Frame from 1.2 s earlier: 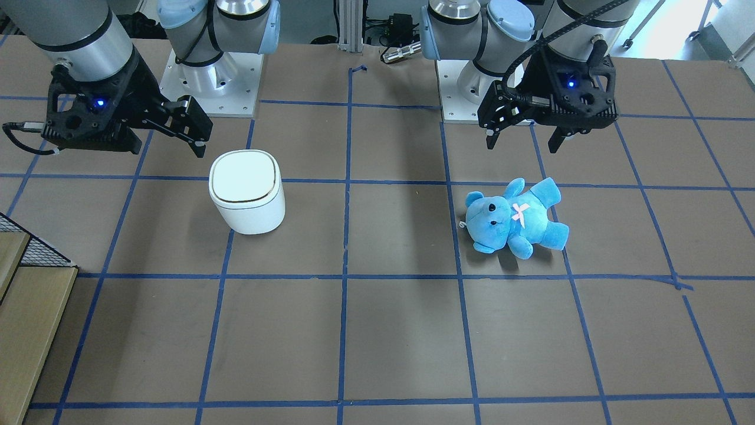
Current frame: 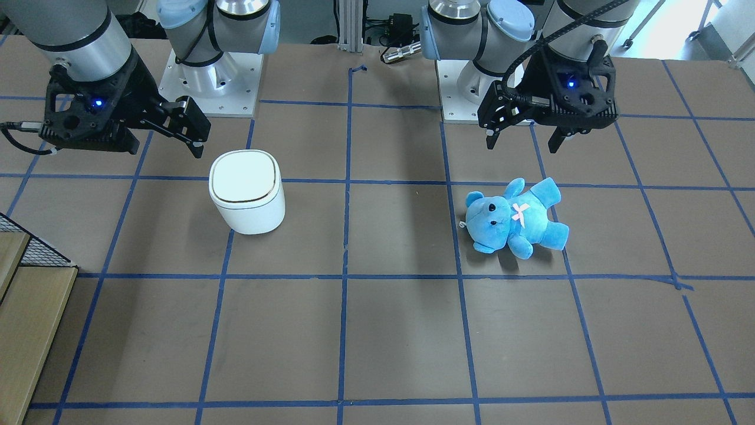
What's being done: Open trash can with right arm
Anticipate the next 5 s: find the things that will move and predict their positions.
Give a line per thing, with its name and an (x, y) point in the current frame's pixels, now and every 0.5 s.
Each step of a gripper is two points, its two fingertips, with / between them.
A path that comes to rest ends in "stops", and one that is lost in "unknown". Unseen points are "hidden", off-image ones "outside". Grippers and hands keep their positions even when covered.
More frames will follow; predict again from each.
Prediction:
robot's right gripper: (198, 153)/(138, 149) (200, 152)/(141, 148) (206, 151)/(147, 148) (239, 149)/(200, 150) (239, 148)/(239, 148) (234, 152)/(233, 152) (232, 171)/(232, 171) (233, 175)/(233, 175) (234, 176)/(233, 176) (223, 160)/(223, 160) (207, 140)/(206, 139)

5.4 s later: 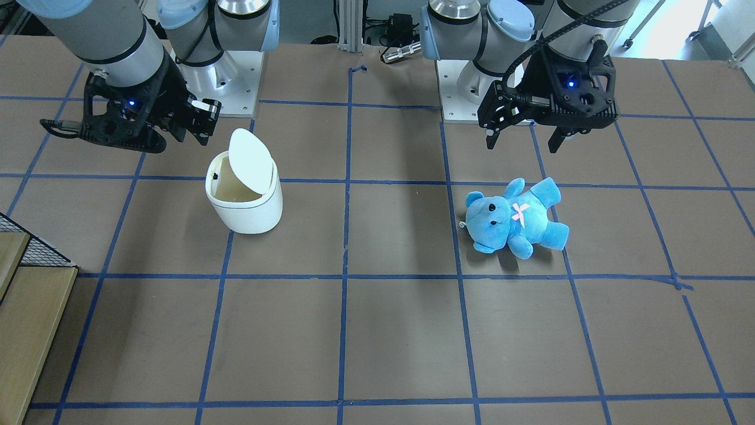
robot's right gripper: (202, 140)/(185, 138) (200, 174)/(137, 169) (204, 169)/(141, 164) (217, 155)/(157, 151) (212, 154)/(152, 150) (207, 144)/(146, 139) (198, 142)/(134, 136) (196, 153)/(132, 147) (199, 150)/(136, 144) (213, 138)/(154, 134) (214, 137)/(154, 133)

